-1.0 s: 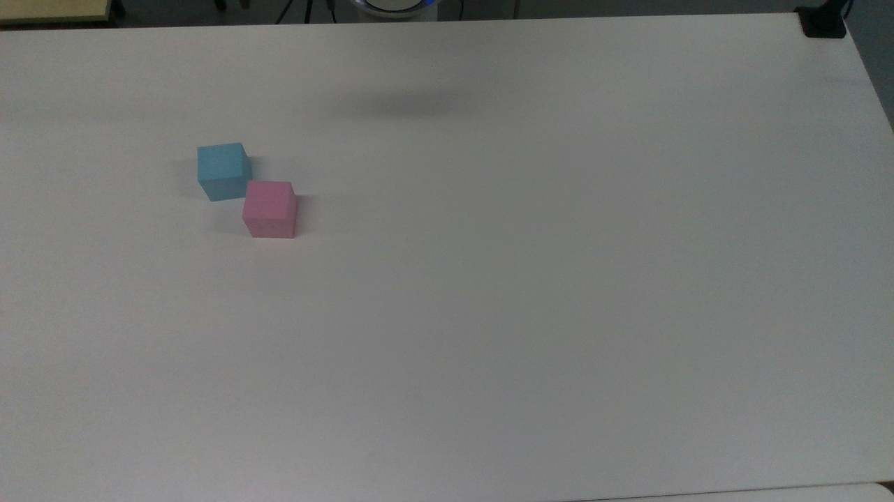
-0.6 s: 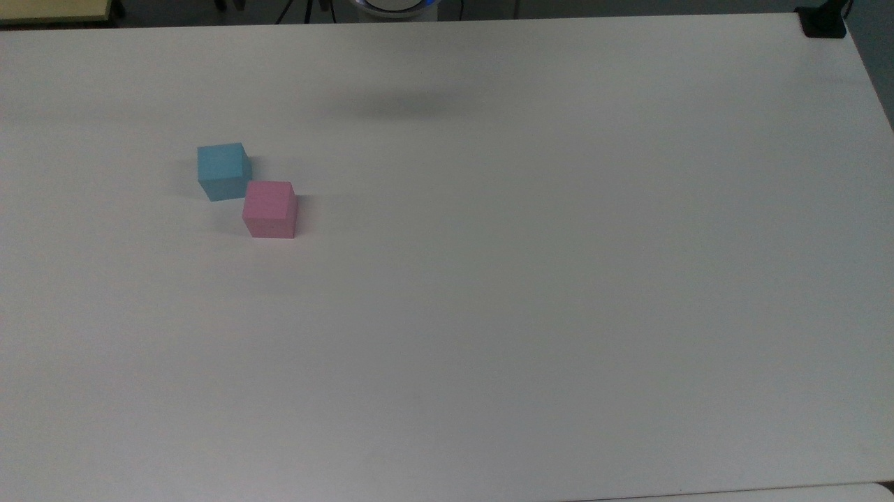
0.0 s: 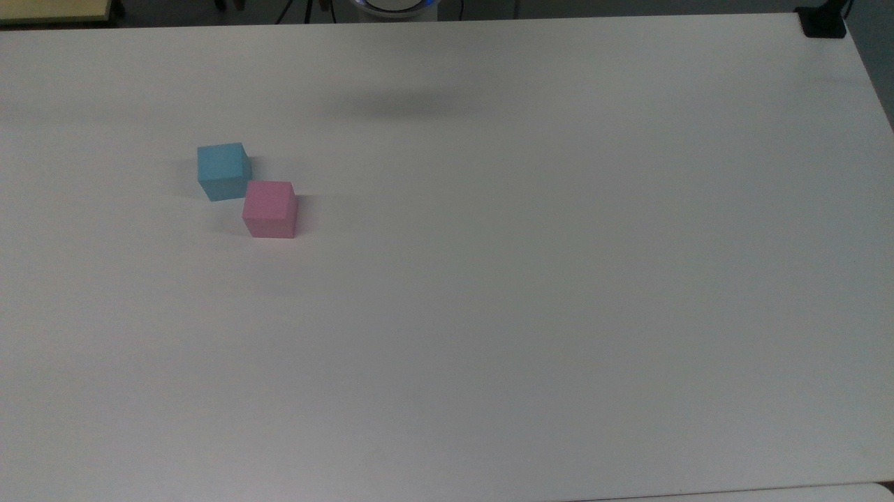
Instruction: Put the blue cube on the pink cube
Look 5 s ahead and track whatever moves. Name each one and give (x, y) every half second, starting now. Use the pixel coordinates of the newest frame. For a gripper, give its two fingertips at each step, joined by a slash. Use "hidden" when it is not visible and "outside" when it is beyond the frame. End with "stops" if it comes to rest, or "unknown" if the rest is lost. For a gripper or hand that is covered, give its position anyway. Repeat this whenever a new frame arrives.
gripper: (244, 6)/(320, 7) (244, 6)/(320, 7) (244, 6)/(320, 7) (244, 6)/(320, 7) (244, 6)/(320, 7) (244, 4)/(320, 4) (194, 24)/(263, 11) (152, 95)/(215, 83) (182, 141)/(241, 129) (197, 159)/(254, 146) (208, 162)/(246, 152)

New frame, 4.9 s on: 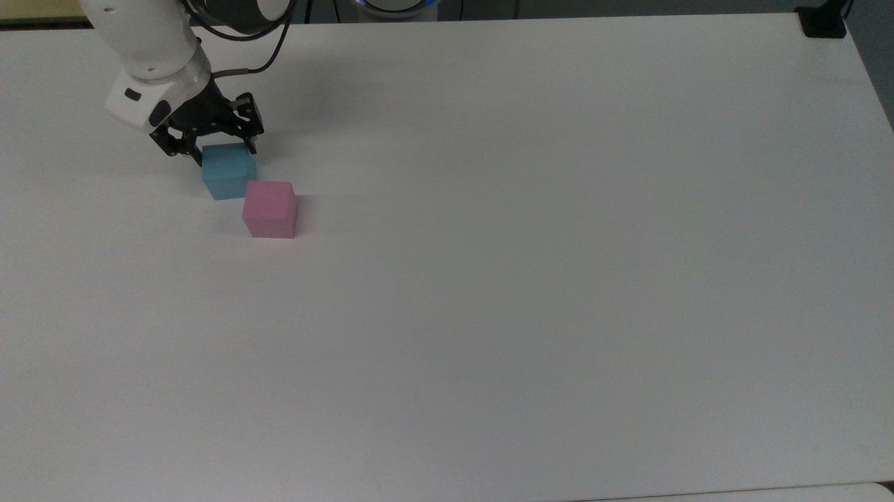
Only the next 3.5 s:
blue cube: (229, 172) (227, 155) (234, 127) (247, 146) (257, 178) stops
gripper: (204, 162)/(252, 150) (206, 150)/(240, 141) (200, 96)/(236, 87) (236, 123)/(272, 118) (236, 166)/(271, 163) (233, 166)/(286, 165) (195, 125)/(264, 129) outside

